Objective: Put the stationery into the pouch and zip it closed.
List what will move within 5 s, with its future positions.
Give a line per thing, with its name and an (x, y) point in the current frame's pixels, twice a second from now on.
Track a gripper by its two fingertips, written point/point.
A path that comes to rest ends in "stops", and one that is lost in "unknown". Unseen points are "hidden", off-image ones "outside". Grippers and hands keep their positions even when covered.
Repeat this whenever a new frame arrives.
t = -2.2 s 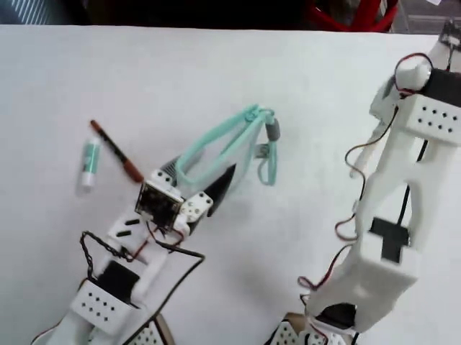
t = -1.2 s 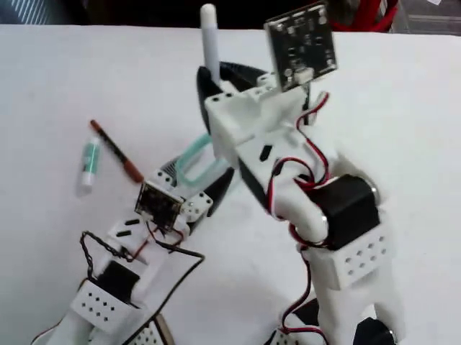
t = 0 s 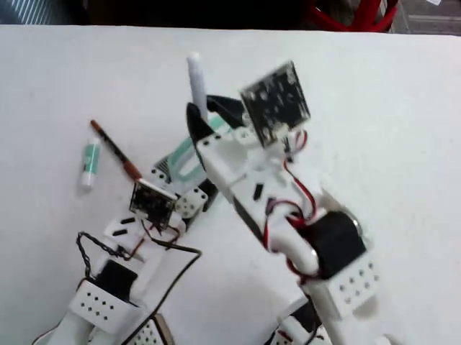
translucent pouch with teal zipper: (215, 158) (215, 158) (215, 158) (222, 153) (229, 149) (236, 144) (285, 133) (278, 153) (265, 158) (252, 155) (252, 155)
white pen: (200, 98) (207, 139) hidden hidden hidden hidden hidden hidden hidden hidden hidden
left gripper: (197, 144)/(230, 157) (197, 144)/(229, 157) (197, 144)/(229, 157) (208, 137)/(237, 147) (220, 129)/(245, 138) (232, 121)/(253, 129) (277, 111)/(300, 124) (265, 143)/(297, 161) (249, 142)/(282, 160) (236, 138)/(268, 157) (237, 139)/(269, 158)
right gripper: (190, 103)/(207, 96) (212, 139)/(238, 115) (238, 128)/(283, 100) (263, 137)/(307, 118) (289, 147)/(332, 137) (315, 156)/(356, 155) (351, 150)/(392, 159) (343, 152)/(384, 164) (331, 155)/(373, 164) (316, 157)/(356, 160) (316, 158)/(355, 160)

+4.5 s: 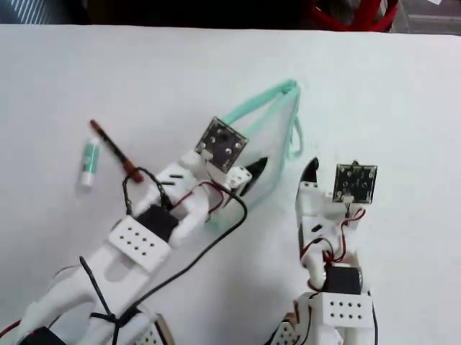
right gripper: (316, 157)/(356, 160) (316, 158)/(355, 160) (316, 158)/(354, 160) (316, 158)/(354, 160) (313, 158)/(351, 160) (305, 159)/(344, 158) (301, 159)/(339, 157) (304, 153)/(343, 153) (296, 129)/(334, 130) (287, 104)/(326, 107) (285, 92)/(321, 95)

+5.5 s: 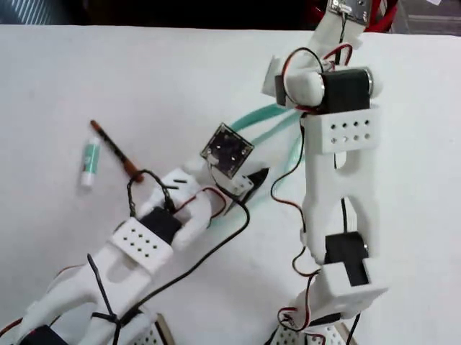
translucent pouch with teal zipper: (254, 158) (255, 157) (256, 157) (256, 158) (256, 159) (256, 160) (256, 164) (254, 168) stops
left gripper: (238, 146)/(269, 167) (238, 147)/(268, 168) (238, 147)/(268, 168) (238, 147)/(269, 170) (237, 147)/(270, 172) (236, 147)/(271, 173) (181, 150)/(227, 184) (141, 150)/(193, 183) (124, 144)/(173, 167) (106, 137)/(154, 150) (97, 135)/(140, 140)
right gripper: (292, 98)/(321, 101) (296, 98)/(319, 100) (301, 98)/(317, 101) (301, 100)/(314, 101) (300, 101)/(311, 102) (300, 102)/(308, 103) (297, 103)/(306, 104) (294, 104)/(303, 104) (292, 104)/(300, 105) stops

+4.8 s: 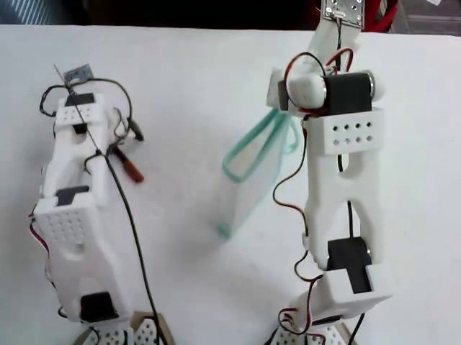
translucent pouch with teal zipper: (251, 170) (255, 171) (259, 171) (261, 171) (264, 171) (264, 171) (263, 171) (259, 173) (259, 173) (263, 172) (263, 172)
brown and black pen: (117, 151) (118, 150) (119, 150) (120, 152) (125, 127) (147, 69) (211, 75) (188, 125) (204, 133) (256, 104) (264, 114)
left gripper: (95, 134)/(142, 140) (99, 137)/(138, 141) (103, 140)/(135, 142) (109, 142)/(126, 142) (117, 115)/(129, 115) (138, 53)/(153, 54) (202, 65)/(224, 72) (181, 120)/(205, 131) (197, 126)/(219, 137) (249, 91)/(265, 97) (259, 101)/(273, 108)
right gripper: (287, 105)/(296, 106) (294, 106)/(302, 107) (300, 107)/(309, 108) (304, 108)/(313, 109) (307, 108)/(316, 109) (308, 108)/(317, 109) (307, 108)/(315, 109) (299, 108)/(308, 109) (299, 108)/(307, 109) (305, 108)/(313, 109) (305, 108)/(314, 108)

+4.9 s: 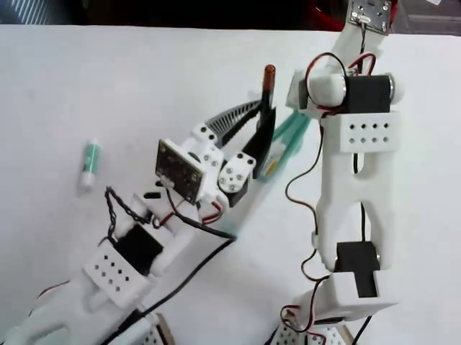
brown and black pen: (267, 114) (254, 117) (258, 137) (273, 142) (277, 151) (266, 165) (256, 176) stops
green and white glue stick: (90, 163) (90, 163) (90, 163) (90, 163) (90, 163) (90, 163) (90, 163) (90, 163) (90, 163) (101, 148) (120, 124)
left gripper: (262, 100)/(276, 107) (246, 103)/(264, 110) (247, 126)/(268, 134) (269, 130)/(285, 139) (253, 127)/(274, 138) (179, 113)/(222, 128) (116, 105)/(175, 122) (95, 121)/(148, 133) (75, 137)/(121, 144) (80, 127)/(122, 132) (103, 99)/(141, 104)
right gripper: (305, 108)/(314, 109) (305, 107)/(313, 108) (304, 106)/(313, 107) (304, 106)/(313, 107) (302, 106)/(311, 107) (296, 106)/(305, 107) stops

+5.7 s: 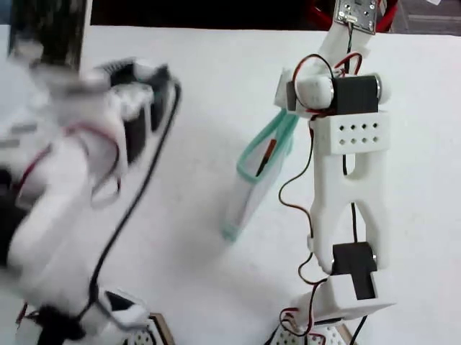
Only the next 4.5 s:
translucent pouch with teal zipper: (256, 174) (261, 172) (263, 172) (258, 173) (259, 173) (262, 172) (265, 170) (265, 170) (265, 170) (259, 160)
green and white glue stick: (147, 89) (244, 109) (257, 126) (265, 129) (263, 150) (261, 169) (258, 189) (258, 189) (258, 189) hidden
left gripper: (135, 60)/(167, 65) (243, 78)/(274, 95) (254, 98)/(282, 114) (266, 98)/(292, 114) (262, 119)/(295, 143) (241, 148)/(285, 185) (220, 177)/(276, 227) (228, 172)/(279, 211) (236, 168)/(280, 201) (239, 157)/(277, 180)
right gripper: (294, 107)/(303, 108) (300, 108)/(308, 109) (304, 108)/(312, 109) (297, 108)/(305, 108) (296, 107)/(305, 108) (296, 107)/(304, 107) (295, 106)/(304, 107) (295, 106)/(304, 107) (295, 106)/(304, 107) (305, 105)/(314, 106)

